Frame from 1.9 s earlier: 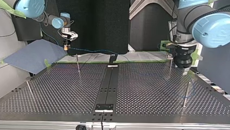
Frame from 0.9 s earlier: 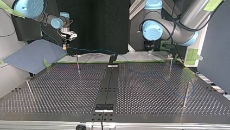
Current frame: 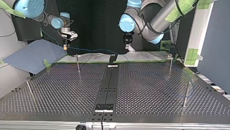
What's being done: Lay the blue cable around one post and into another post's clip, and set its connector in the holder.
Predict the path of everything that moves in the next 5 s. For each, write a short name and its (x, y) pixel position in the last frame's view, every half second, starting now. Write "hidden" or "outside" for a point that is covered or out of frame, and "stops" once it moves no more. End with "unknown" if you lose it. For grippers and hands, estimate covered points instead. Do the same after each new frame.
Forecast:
robot's left gripper: (126, 46) (111, 45) (102, 49) (108, 52) (109, 50) (107, 53) (112, 48) (113, 42) (111, 47) (112, 47) (111, 49)

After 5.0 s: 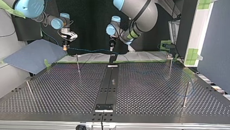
blue cable: (137, 70) (137, 70) (137, 70) (136, 70) (134, 69) (130, 68) (127, 67) (127, 67) (127, 69) (126, 70) (125, 70)
robot's left gripper: (111, 49) (112, 52) (111, 53) (111, 53) (109, 51) (102, 50) (95, 51) (95, 51) (95, 53) (95, 56) (95, 56)
robot's right gripper: (67, 48) (67, 48) (66, 48) (66, 48) (63, 48) (56, 49) (51, 50) (52, 51) (55, 51) (52, 52) (51, 52)

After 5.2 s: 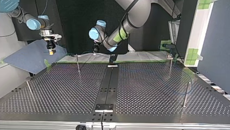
robot's left gripper: (94, 55) (91, 56) (91, 55) (88, 55) (88, 55) (92, 58) (95, 57) (96, 58) (98, 60) stops
robot's right gripper: (53, 53) (52, 54) (50, 54) (50, 52) (47, 54) (46, 54) (48, 55) (47, 56) (46, 57) stops

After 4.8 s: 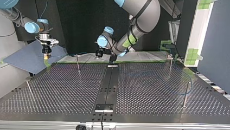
blue cable: (124, 74) (124, 74) (124, 74) (125, 74) (125, 75) (126, 73) (127, 72) (127, 71) (128, 70) stops
robot's left gripper: (97, 59) (98, 62) (99, 61) (98, 61) (99, 63) (99, 63) (98, 61) (97, 59) (94, 56) (89, 51) (87, 49)
robot's right gripper: (48, 57) (46, 58) (49, 57) (49, 57) (50, 58) (50, 59) (51, 59) (52, 59) (53, 59) (54, 59) (55, 59)

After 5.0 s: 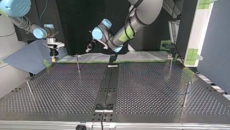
robot's left gripper: (87, 49) (86, 49) (86, 49) (86, 49) (91, 51) (95, 56) (100, 58) (105, 56) (112, 54) (120, 50) (124, 42)

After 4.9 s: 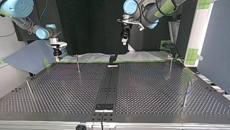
blue cable: (130, 70) (130, 70) (130, 70) (129, 70) (127, 70) (123, 71) (117, 71) (113, 69) (111, 68) (109, 67) (108, 67)
robot's left gripper: (123, 43) (129, 37) (132, 33) stops
robot's right gripper: (59, 59) (59, 59) (56, 61) (54, 65) (56, 69) (53, 74) (42, 76) (37, 71) (31, 70) (24, 71) (27, 73)

